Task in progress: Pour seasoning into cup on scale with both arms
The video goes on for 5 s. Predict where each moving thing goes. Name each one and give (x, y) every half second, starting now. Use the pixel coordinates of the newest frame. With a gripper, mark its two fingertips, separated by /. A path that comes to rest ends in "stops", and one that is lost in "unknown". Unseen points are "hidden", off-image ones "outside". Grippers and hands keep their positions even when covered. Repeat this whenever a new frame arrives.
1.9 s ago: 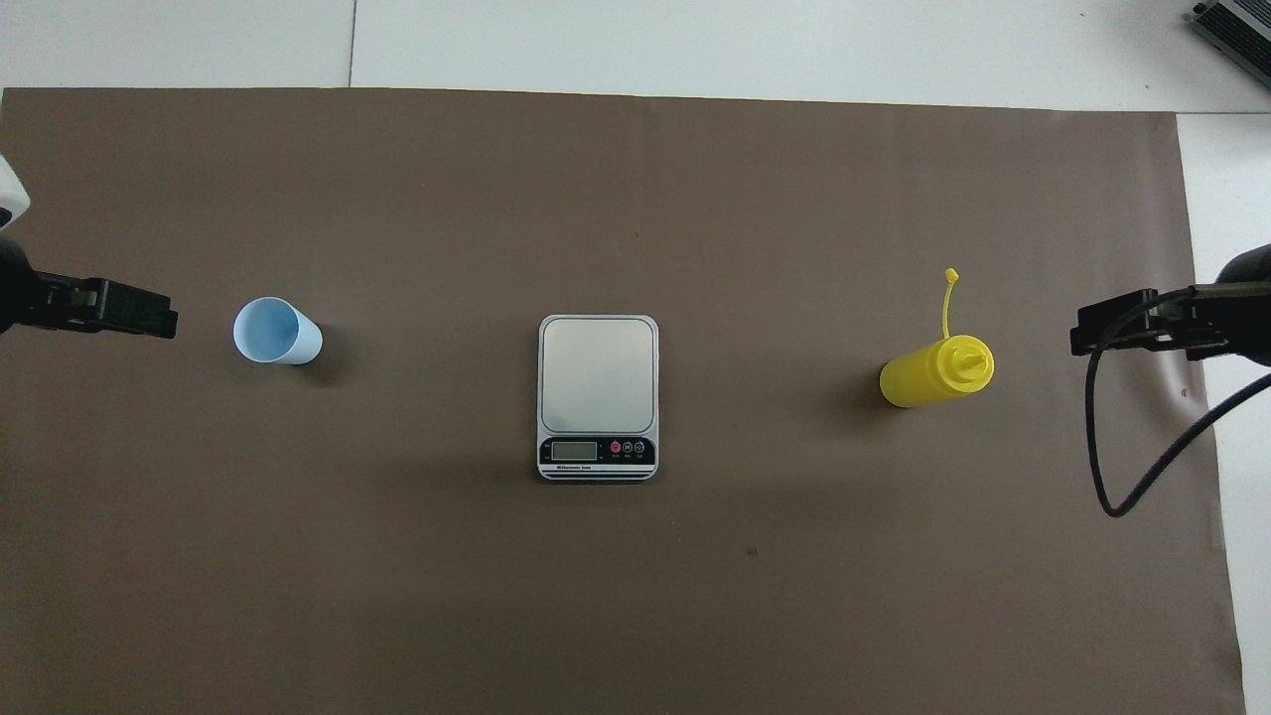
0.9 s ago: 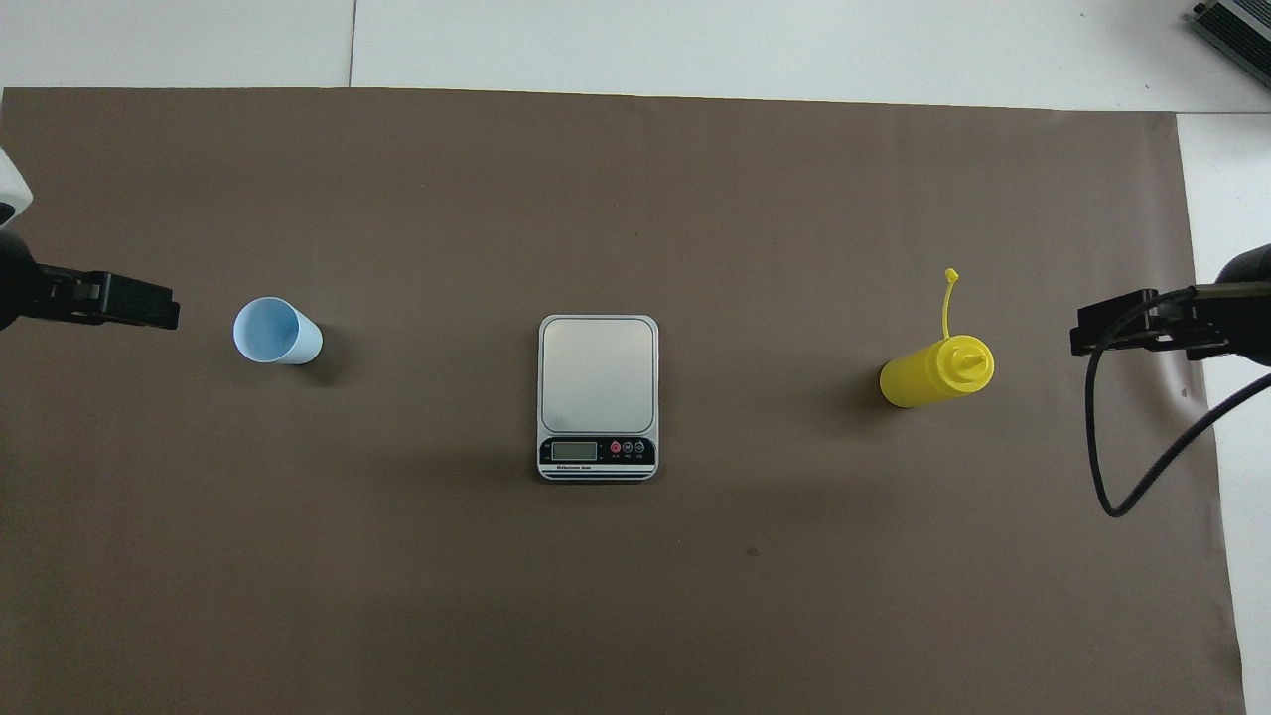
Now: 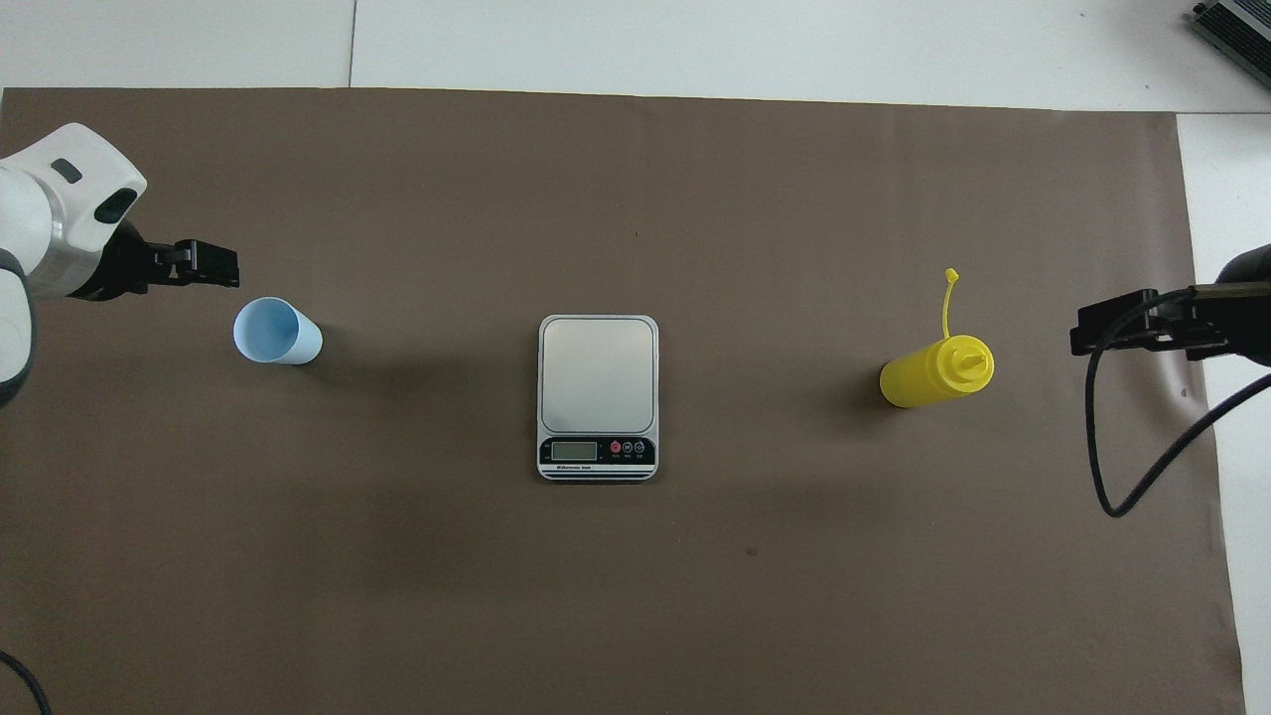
light blue cup: (280, 332) (280, 332) (280, 332) (277, 327) (274, 322) (270, 279) (413, 288) (518, 309) (570, 329) (588, 344) (590, 348)
robot's left gripper: (224, 273)/(136, 279) (242, 305)/(165, 318) (268, 323)/(196, 337) (271, 329)/(215, 340) (246, 325)/(243, 326) (228, 281)/(224, 281) (386, 290)/(383, 291) (491, 315)/(488, 316) (546, 337)/(543, 338) (563, 350)/(560, 351) (566, 352)/(563, 353)

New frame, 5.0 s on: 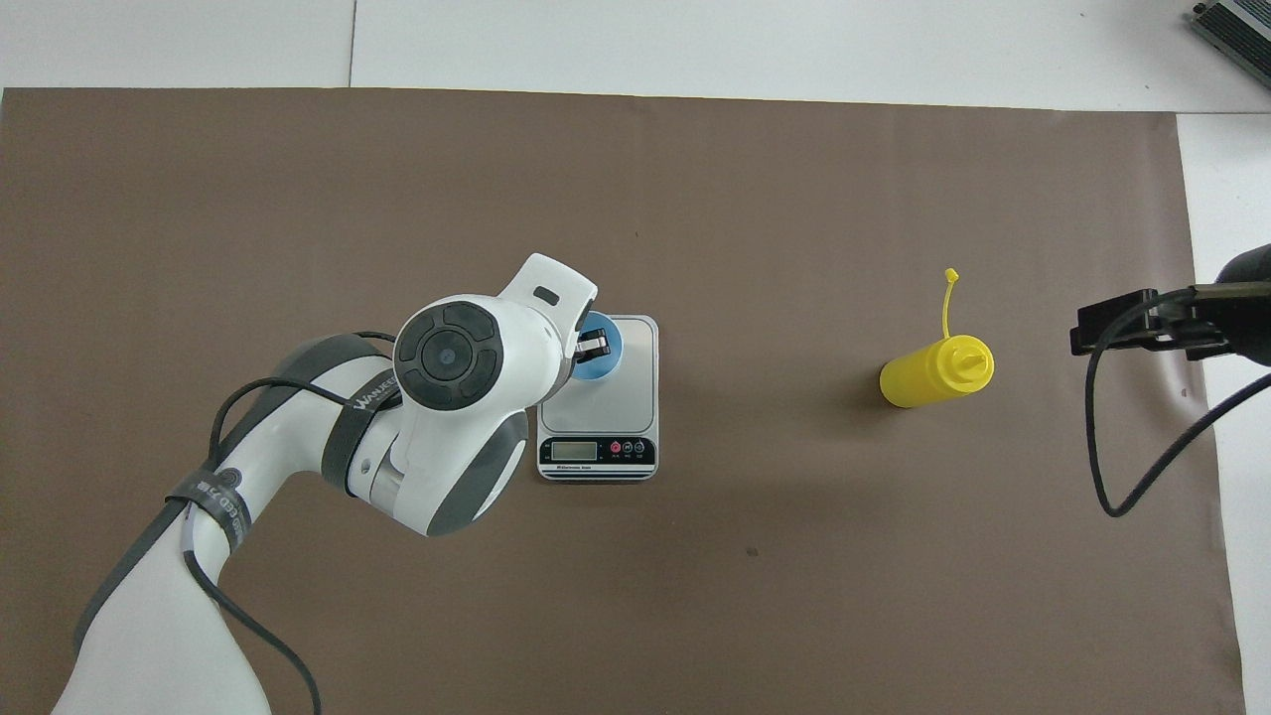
robot's left gripper: (565, 352)/(562, 353) (587, 350)/(551, 361) (509, 303)/(433, 326) (367, 306)/(279, 316) (271, 325)/(176, 323) (211, 315)/(108, 308) (167, 301)/(54, 295) (178, 308)/(66, 302) (162, 311)/(48, 306) stops
robot's right gripper: (1190, 344)/(1079, 340) (1190, 344)/(1079, 340) (1190, 344)/(1079, 340) (1190, 344)/(1079, 340) (1186, 353)/(1076, 349) (1174, 337)/(1073, 359) (1132, 328)/(1072, 379) (1054, 344)/(1023, 407) (1002, 340)/(975, 401) (953, 328)/(926, 387) (913, 322)/(888, 380)

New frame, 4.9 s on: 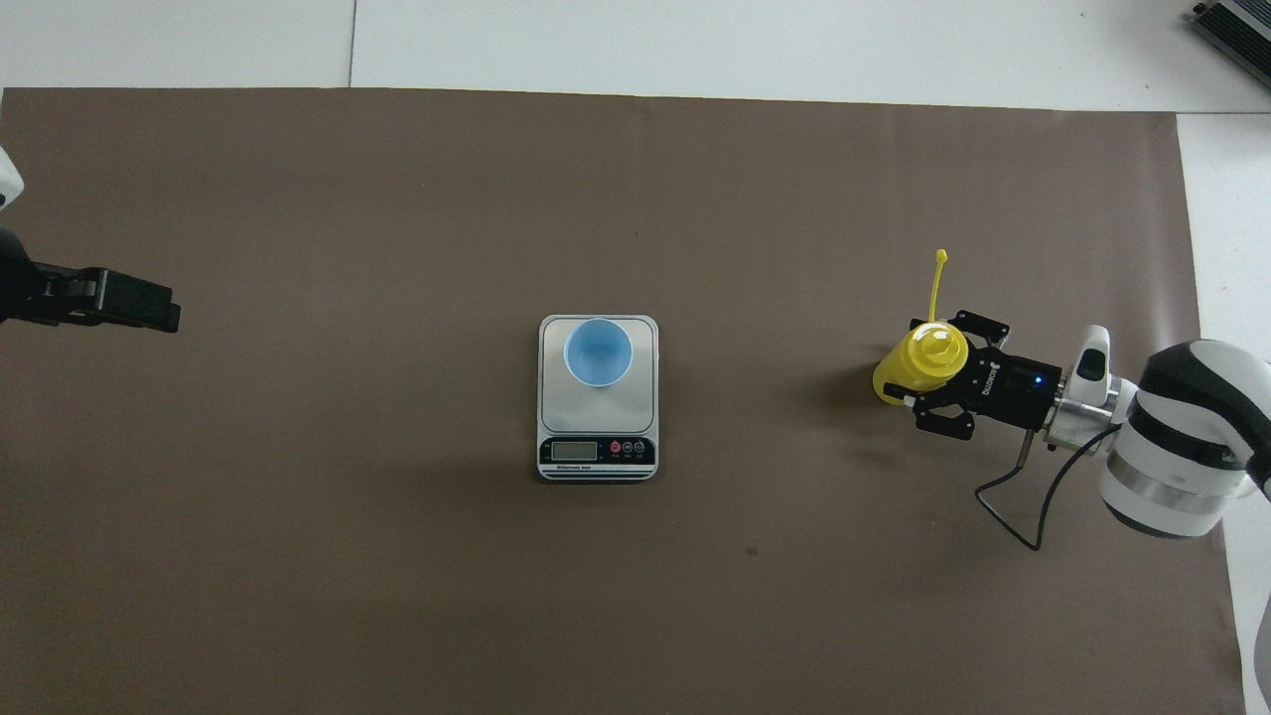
yellow squeeze bottle: (919, 363) (925, 340) (904, 307) (870, 284) (792, 279) (745, 281) (740, 285) (724, 292) stops
robot's right gripper: (914, 323)/(889, 383) (906, 314)/(889, 354) (877, 278)/(864, 314) (852, 263)/(842, 300) (796, 252)/(786, 289) (750, 264)/(743, 301) (733, 252)/(736, 289) (717, 262)/(730, 295) stops

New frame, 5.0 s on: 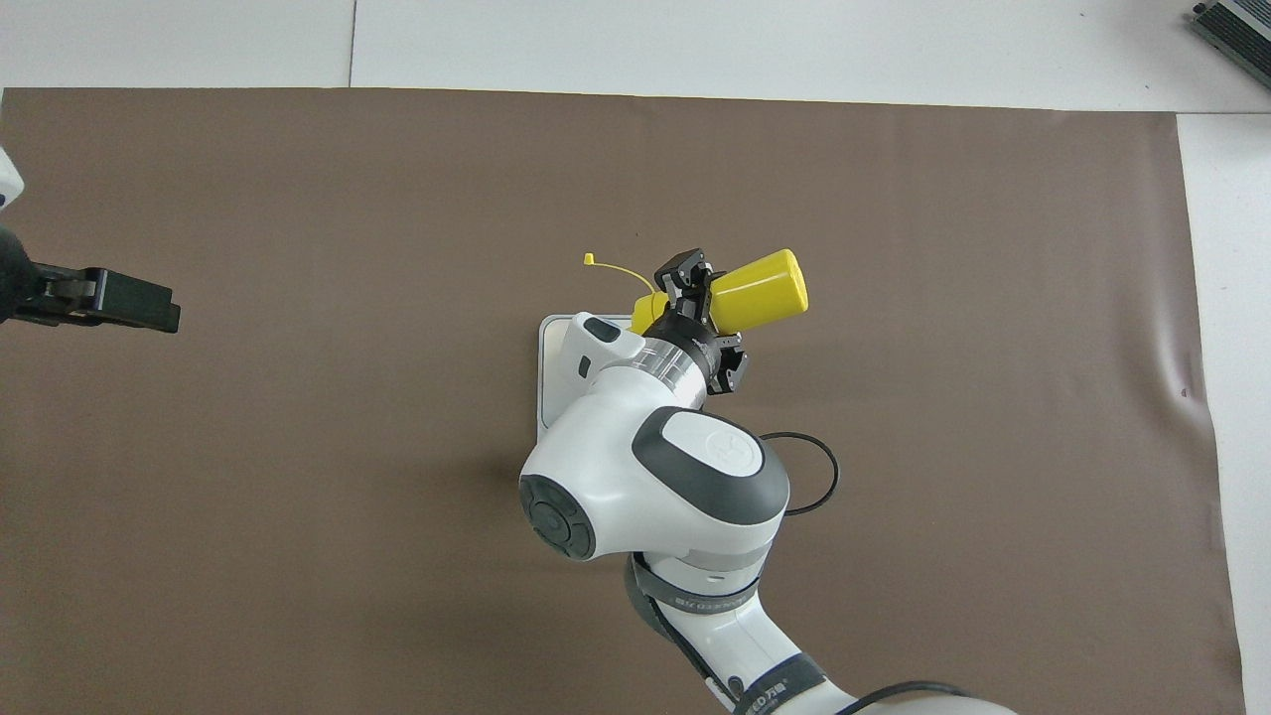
yellow squeeze bottle: (723, 300) (763, 289) (821, 290) (876, 290) (944, 272) (961, 291) (949, 301) (937, 310) (928, 326) stops
robot's right gripper: (724, 268)/(738, 302) (750, 262)/(757, 300) (797, 272)/(789, 313) (871, 273)/(857, 314) (918, 261)/(906, 302) (942, 272)/(930, 311) (914, 272)/(900, 308) (911, 280)/(896, 314) (905, 301)/(891, 332) (907, 296)/(888, 343) (936, 285)/(907, 352)

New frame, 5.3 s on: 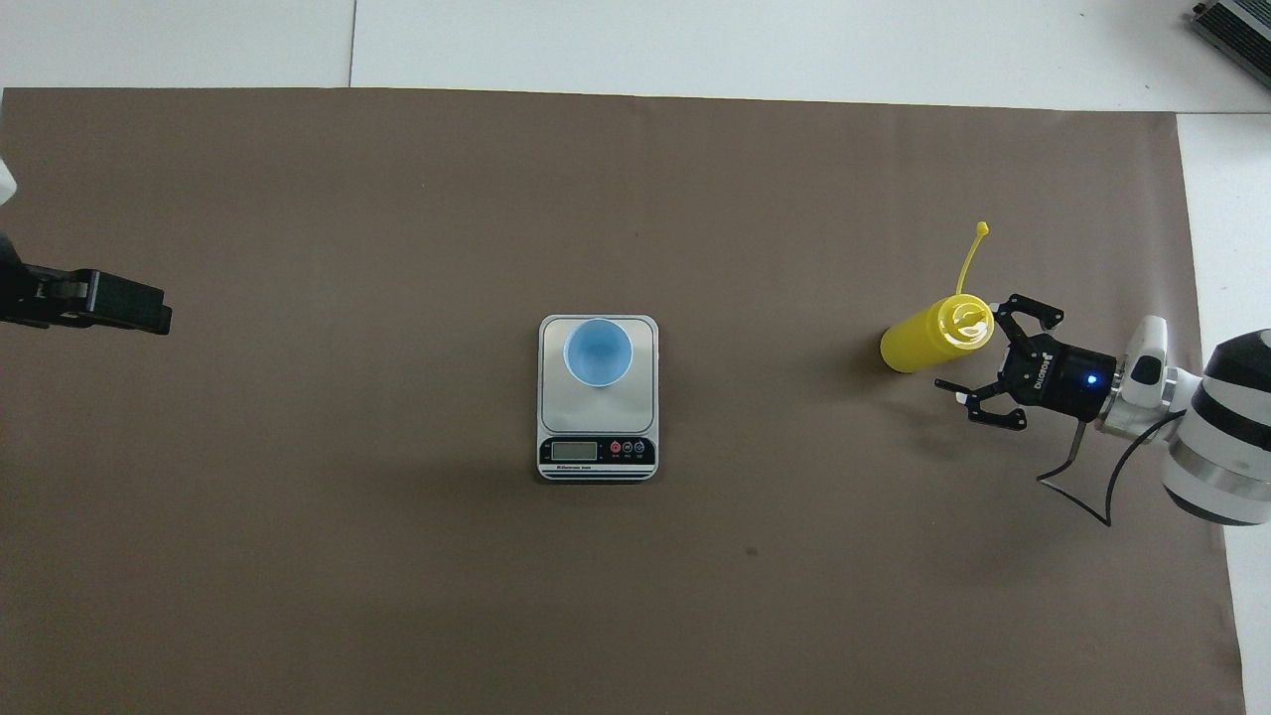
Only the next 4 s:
robot's right gripper: (964, 308)/(939, 376) (1046, 293)/(1032, 365) (1085, 284)/(1065, 361) (1107, 293)/(1064, 367) (1118, 315)/(1035, 348) (1168, 273)/(1068, 297) (1171, 283)/(1065, 305) (1160, 311)/(1053, 307) (1151, 317)/(1046, 312)

